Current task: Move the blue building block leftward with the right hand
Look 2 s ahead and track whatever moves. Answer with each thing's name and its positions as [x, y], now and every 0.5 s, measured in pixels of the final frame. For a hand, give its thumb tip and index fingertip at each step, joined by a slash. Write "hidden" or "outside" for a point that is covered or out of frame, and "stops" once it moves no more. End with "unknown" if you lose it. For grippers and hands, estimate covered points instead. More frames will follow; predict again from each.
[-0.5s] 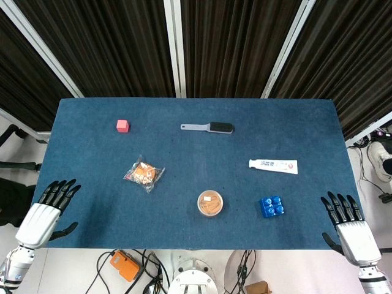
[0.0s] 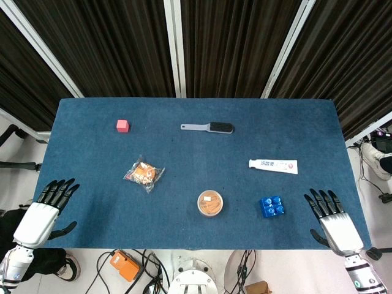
blue building block: [271, 206] [271, 206] [258, 189] [215, 173] [205, 174]
left robot hand: [76, 222]/[79, 185] [75, 221]/[78, 184] [75, 221]/[78, 184] [73, 219]/[74, 181] [72, 217]/[73, 179]
right robot hand: [311, 230]/[305, 195] [281, 215]/[266, 184] [266, 198]/[258, 178] [223, 182]/[214, 161] [217, 183]/[202, 156]

